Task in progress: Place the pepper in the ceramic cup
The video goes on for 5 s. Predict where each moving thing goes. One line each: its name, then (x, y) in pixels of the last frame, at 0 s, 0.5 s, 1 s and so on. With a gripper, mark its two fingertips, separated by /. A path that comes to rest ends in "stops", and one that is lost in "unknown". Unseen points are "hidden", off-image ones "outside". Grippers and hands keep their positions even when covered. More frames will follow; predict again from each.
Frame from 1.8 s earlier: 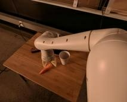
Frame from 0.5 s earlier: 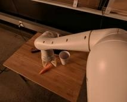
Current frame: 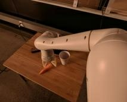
robot's right gripper: (44, 67)/(57, 66) (44, 67)/(57, 66) (44, 67)/(57, 66) (44, 67)/(57, 66) (44, 67)/(57, 66) (44, 67)/(57, 66) (44, 67)/(57, 66) (44, 67)/(57, 66) (45, 67)/(57, 66) (45, 69)/(57, 69) (45, 69)/(57, 69)

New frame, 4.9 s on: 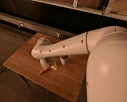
robot's right gripper: (45, 69)/(57, 69) (45, 69)/(57, 69) (36, 72)/(48, 69) (39, 77)/(49, 69) (39, 75)/(46, 64) (38, 72)/(43, 61) (46, 71)/(48, 61) (48, 70)/(49, 60) (51, 72)/(50, 63) (49, 71)/(49, 61) (48, 72)/(48, 62)

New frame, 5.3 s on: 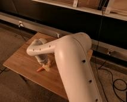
orange pepper: (44, 68) (43, 68) (43, 67) (42, 61) (43, 54) hidden hidden hidden hidden hidden hidden
robot's right gripper: (48, 72)/(48, 63) (48, 71)/(48, 65) (48, 67)/(48, 67) (47, 61)/(47, 61) (48, 53)/(49, 53) (52, 48)/(53, 48) (55, 46)/(56, 45) (59, 45)/(59, 45) (59, 47)/(61, 45) (58, 50)/(64, 42) (57, 50)/(65, 41)

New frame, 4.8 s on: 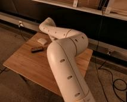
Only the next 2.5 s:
robot's right gripper: (57, 50)/(65, 41) (57, 50)/(65, 42) (53, 49)/(62, 41) (53, 52)/(64, 44) stops

